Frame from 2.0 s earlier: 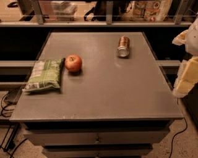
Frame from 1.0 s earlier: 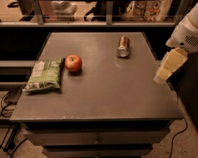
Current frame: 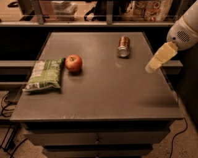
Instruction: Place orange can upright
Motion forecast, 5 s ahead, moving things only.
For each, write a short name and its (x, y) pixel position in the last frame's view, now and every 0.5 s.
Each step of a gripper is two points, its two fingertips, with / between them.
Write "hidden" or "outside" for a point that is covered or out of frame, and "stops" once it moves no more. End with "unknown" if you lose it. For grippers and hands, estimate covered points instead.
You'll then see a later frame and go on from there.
robot gripper: (148, 70)/(172, 46) (141, 60)/(169, 44) (134, 48)/(166, 41) (131, 44)/(164, 41) (128, 41)/(161, 40) (123, 37)/(156, 41) (113, 35)/(145, 42) (106, 37)/(138, 40) (104, 41)/(136, 41) (105, 44)/(137, 42) (106, 45)/(137, 43)

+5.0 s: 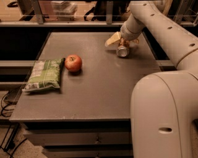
orange can: (123, 47) (123, 47) (123, 47) (125, 47) (127, 44) (127, 41) (127, 37) (125, 36) (124, 37) (124, 39) (126, 43)
robot gripper: (106, 45)/(137, 43) (108, 44)/(136, 42) (111, 46)/(131, 42) (116, 45)/(128, 41) (117, 42)/(129, 38) (115, 37)/(125, 32) (112, 31)/(122, 26) (110, 32)/(117, 25) (110, 33)/(115, 26) (109, 36)/(112, 27) (111, 41)/(113, 30)

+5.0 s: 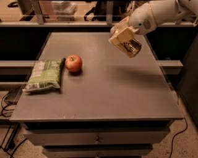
orange can: (126, 43) (126, 48) (125, 52) (122, 52) (117, 52) (115, 55) (114, 59) (114, 64) (114, 70) (116, 71) (118, 72)
robot gripper: (111, 41)/(113, 30) (111, 46)/(114, 34) (110, 50)/(114, 37) (108, 50)/(111, 36) (104, 49)/(106, 35) (103, 52)/(105, 37) (103, 57)/(105, 42) (103, 62)/(105, 47) (103, 68)/(106, 52) (106, 69)/(109, 53) (108, 70)/(112, 54)

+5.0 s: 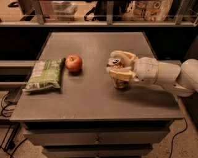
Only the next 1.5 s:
orange can: (118, 72) (119, 73) (120, 75) (123, 75)
robot gripper: (108, 70)/(112, 54) (109, 70)/(114, 55) (111, 73)/(116, 57) (113, 86)/(120, 55)

